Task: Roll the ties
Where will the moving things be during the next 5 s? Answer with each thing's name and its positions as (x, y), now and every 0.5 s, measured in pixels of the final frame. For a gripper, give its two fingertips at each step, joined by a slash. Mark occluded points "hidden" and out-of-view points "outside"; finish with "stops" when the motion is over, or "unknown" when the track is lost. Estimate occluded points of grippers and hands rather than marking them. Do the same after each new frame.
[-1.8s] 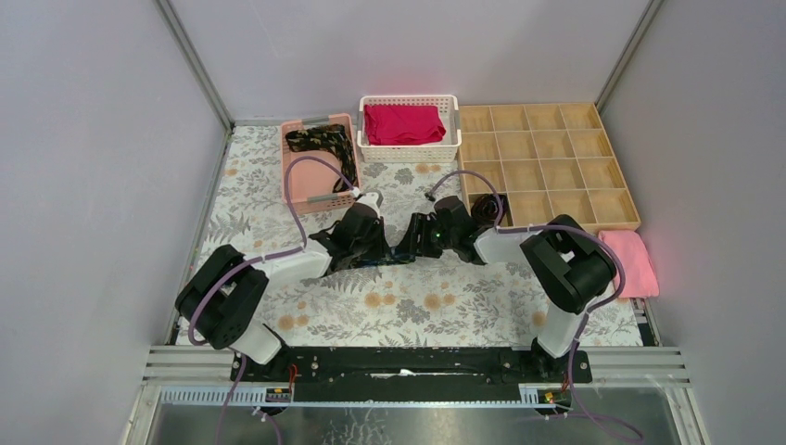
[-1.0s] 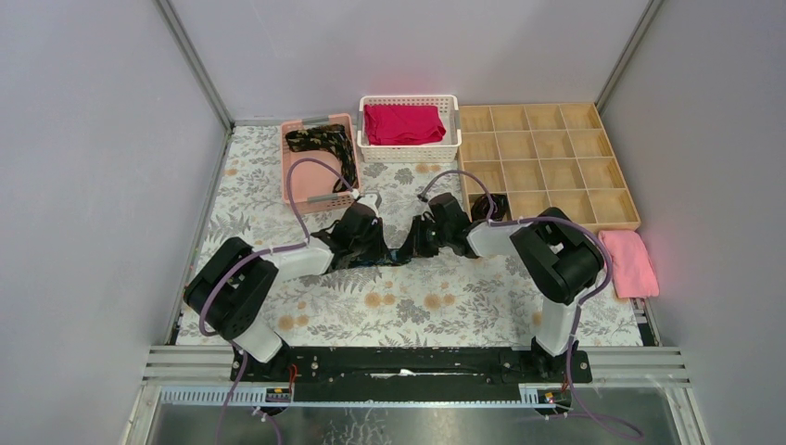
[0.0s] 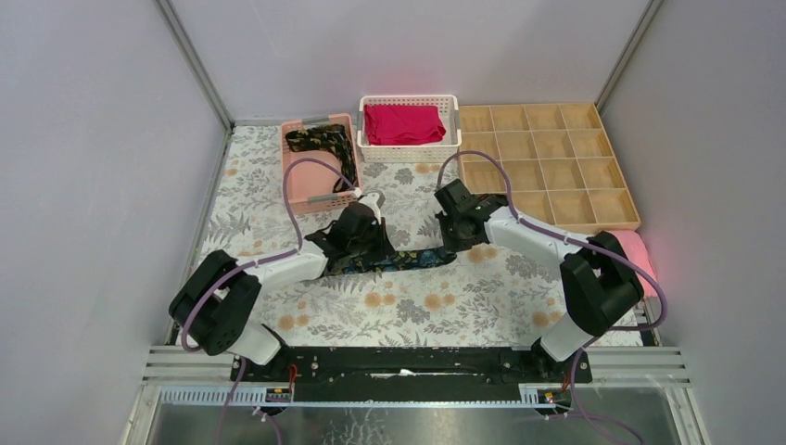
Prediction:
blue floral tie: (388, 261) (391, 258) (389, 256) (379, 256) (372, 256) stops
robot's left gripper: (395, 251)/(395, 251) (400, 260)/(400, 260) (404, 246)/(404, 246) (369, 229)/(369, 229) (354, 232)/(354, 232) (350, 231)/(350, 231) (348, 232)/(348, 232) (346, 232)/(346, 232) (345, 232)/(345, 232) (372, 234)/(372, 234) (405, 240)/(405, 240)
robot's right gripper: (450, 250)/(450, 250) (463, 240)/(463, 240) (456, 237)/(456, 237) (441, 230)/(441, 230) (433, 234)/(433, 234) (419, 241)/(424, 238) (403, 253)/(415, 246) (398, 255)/(415, 246) (390, 243)/(410, 235) (420, 234)/(445, 229) (430, 240)/(453, 240)

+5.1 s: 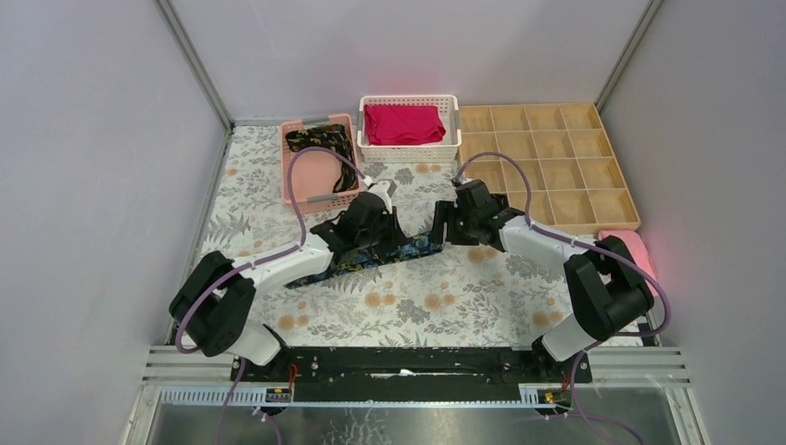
blue floral tie: (366, 257) (366, 257) (366, 257) (364, 258) (359, 259) (350, 261) (336, 264) (325, 267) (322, 267) stops
robot's left gripper: (408, 240)/(408, 240) (408, 248)/(408, 248) (406, 247)/(406, 247) (406, 245)/(406, 245) (404, 245)/(404, 245) (380, 238)/(380, 238) (338, 218)/(338, 218) (328, 219)/(328, 219) (324, 220)/(324, 220) stops
robot's right gripper: (429, 239)/(452, 239) (421, 243)/(441, 245) (415, 242)/(432, 243) (422, 243)/(425, 243) (417, 243)/(420, 242) (418, 242)/(421, 241) (413, 240)/(416, 239) (405, 243)/(410, 239) (400, 242)/(405, 239) (395, 248)/(406, 240) (387, 250)/(400, 241)

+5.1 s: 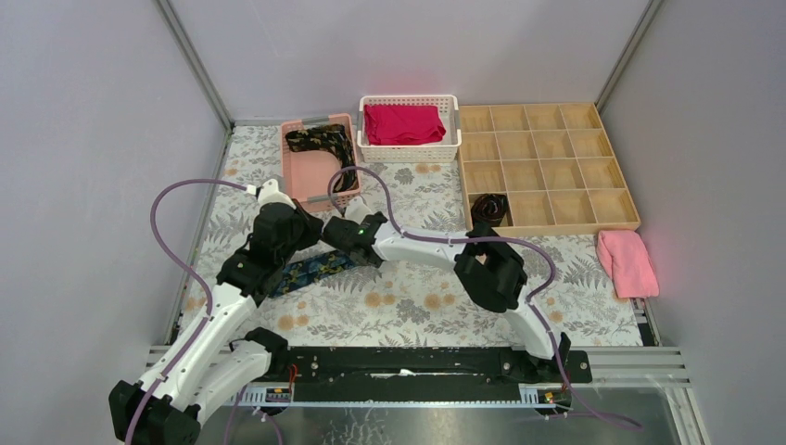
blue floral tie: (317, 268) (319, 267) (342, 260) (343, 259) (343, 259) (343, 260) (347, 265) (350, 269) (354, 273) (359, 276) (362, 279)
robot's left gripper: (321, 220)/(321, 220) (316, 218)/(316, 218) (345, 223)/(345, 223) (372, 280)/(372, 280) (348, 288)/(348, 288) (328, 277)/(328, 277) (322, 266)/(322, 266) (329, 264)/(329, 264) (355, 278)/(355, 278) (341, 258)/(341, 258) (316, 256)/(316, 256)
robot's right gripper: (386, 250)/(399, 241) (382, 248)/(399, 238) (422, 209)/(428, 207) (398, 193)/(398, 193) (386, 214)/(386, 214) (386, 222)/(386, 222) (398, 233)/(398, 233) (396, 274)/(396, 274) (370, 319)/(370, 319) (395, 300)/(395, 300) (355, 244)/(355, 244)

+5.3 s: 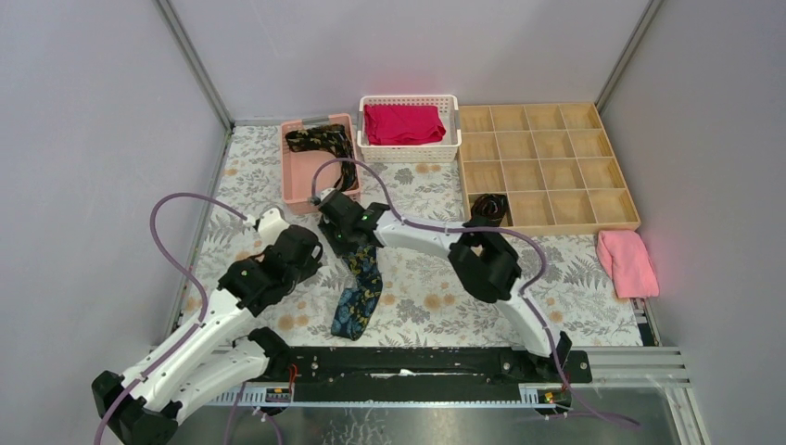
blue floral tie: (362, 280) (364, 280) (384, 273) (393, 269) (394, 273) (395, 277) (391, 281) (392, 263) (396, 251) (399, 249) (402, 244)
robot's left gripper: (312, 258)/(312, 258) (313, 260)/(313, 260) (340, 258)/(340, 258) (362, 262)/(385, 262) (363, 281)/(383, 282) (372, 295)/(374, 296) (371, 294)/(371, 294) (379, 267)/(379, 267) (374, 273)/(374, 273) (388, 280)/(388, 280) (382, 269)/(403, 274)
robot's right gripper: (336, 251)/(336, 251) (345, 249)/(345, 249) (394, 229)/(394, 229) (407, 223)/(407, 223) (407, 223)/(407, 223) (407, 239)/(407, 239) (401, 266)/(401, 266) (397, 236)/(397, 236) (404, 218)/(404, 218) stops

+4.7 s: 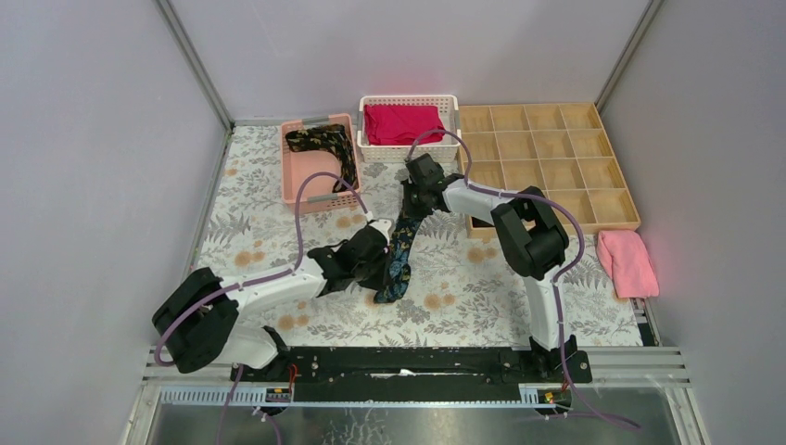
blue floral tie: (400, 248) (403, 243) (408, 235) (409, 234) (404, 232) stops
robot's left gripper: (392, 282)/(392, 282) (382, 260)/(390, 261) (368, 272)/(368, 272) (374, 279)/(374, 279) (366, 283)/(366, 283) (336, 263)/(356, 261) (358, 268)/(388, 271) (358, 269)/(389, 276) (366, 270)/(391, 277) (373, 265)/(399, 274) (374, 265)/(399, 275)
robot's right gripper: (404, 218)/(404, 218) (410, 222)/(410, 222) (422, 242)/(422, 242) (422, 289)/(422, 289) (383, 290)/(383, 290) (402, 290)/(402, 290) (416, 285)/(416, 285) (431, 287)/(431, 287) (435, 293)/(435, 293) (401, 312)/(409, 302) (370, 325)/(377, 307)

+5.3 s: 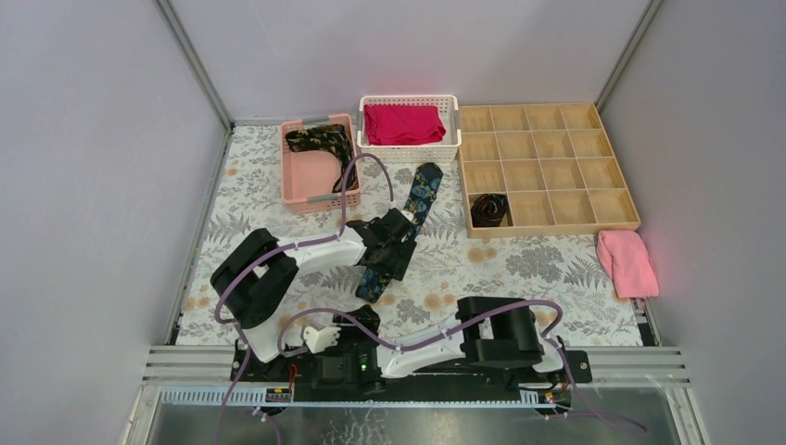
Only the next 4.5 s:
blue floral tie: (402, 234) (402, 232) (403, 230) (403, 226) (403, 223) stops
robot's left gripper: (373, 264)/(398, 275) (372, 255)/(397, 265) (372, 254)/(397, 264) (350, 212)/(380, 215) (311, 194)/(332, 188) (320, 225)/(340, 221) (347, 233)/(376, 233) (367, 237)/(398, 244) (373, 230)/(402, 241) (382, 234)/(402, 245)
robot's right gripper: (361, 321)/(366, 304) (364, 296)/(369, 279) (369, 280)/(371, 275) (367, 281)/(369, 276) (365, 276)/(369, 272) (372, 252)/(375, 250) (383, 246)/(385, 246) (385, 240)/(387, 241) stops

